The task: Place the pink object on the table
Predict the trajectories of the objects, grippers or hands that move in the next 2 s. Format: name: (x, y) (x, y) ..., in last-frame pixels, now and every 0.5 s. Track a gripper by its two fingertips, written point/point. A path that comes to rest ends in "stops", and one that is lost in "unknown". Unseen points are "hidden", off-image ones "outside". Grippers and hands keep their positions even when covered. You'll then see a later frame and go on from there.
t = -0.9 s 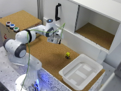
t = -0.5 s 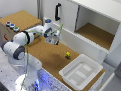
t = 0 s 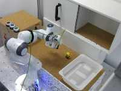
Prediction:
gripper: (56, 45)/(54, 44) (56, 48)/(54, 47) (57, 48)/(54, 47) (59, 48)/(53, 46) (59, 48)/(53, 46)

